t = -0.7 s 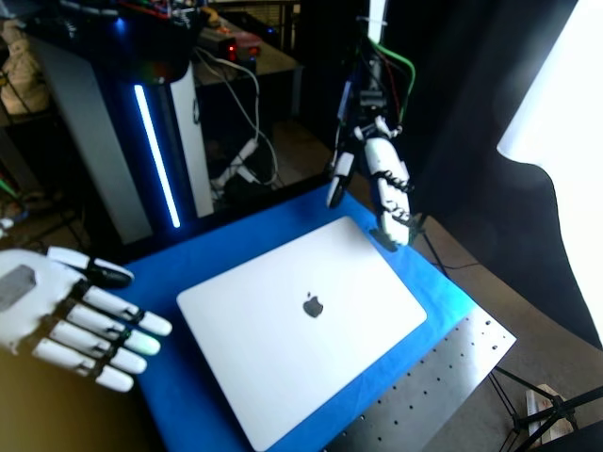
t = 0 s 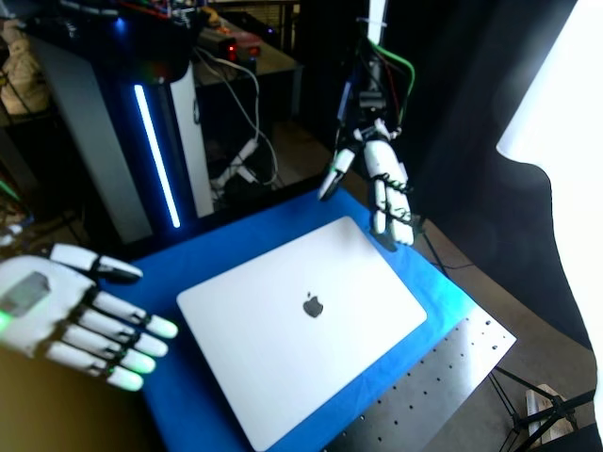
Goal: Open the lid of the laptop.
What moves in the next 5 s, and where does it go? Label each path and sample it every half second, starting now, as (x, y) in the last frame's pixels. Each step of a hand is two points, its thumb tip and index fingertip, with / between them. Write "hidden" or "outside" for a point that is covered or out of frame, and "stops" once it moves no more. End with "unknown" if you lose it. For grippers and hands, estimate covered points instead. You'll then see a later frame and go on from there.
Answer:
silver laptop: (301, 320) (301, 320) (301, 320) (301, 320) (301, 320) (301, 320) (301, 320) (305, 322) (314, 328) (322, 333) (330, 340)
left robot hand: (140, 275)/(174, 331) (147, 278)/(183, 329) (153, 281)/(190, 328) (167, 269)/(208, 313) (179, 265)/(221, 306) (188, 266)/(231, 304) (193, 269)/(238, 305) (196, 269)/(241, 305) stops
right robot hand: (321, 198)/(379, 233) (319, 198)/(376, 234) (317, 199)/(374, 234) (315, 199)/(373, 235) (314, 200)/(373, 237) (314, 204)/(373, 241) (311, 219)/(370, 256) (307, 234)/(365, 281) (314, 238)/(372, 295) (322, 242)/(379, 310) (351, 268)/(467, 368)

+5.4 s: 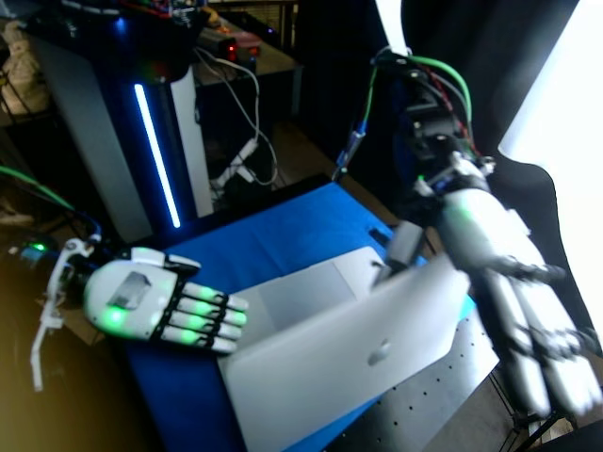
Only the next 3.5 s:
silver laptop: (336, 346) (341, 357) (352, 372) (352, 369) stops
left robot hand: (199, 266)/(246, 305) (197, 267)/(245, 302) (197, 267)/(246, 301) (197, 264)/(244, 301) (196, 260)/(243, 300) (177, 243)/(206, 275) (146, 216)/(147, 235) (121, 195)/(99, 202)
right robot hand: (374, 288)/(537, 414) (404, 354)/(599, 450) (451, 386)/(601, 450) (420, 317)/(563, 360) (389, 247)/(524, 268) (366, 200)/(487, 221) (348, 168)/(453, 203) (334, 142)/(426, 189)

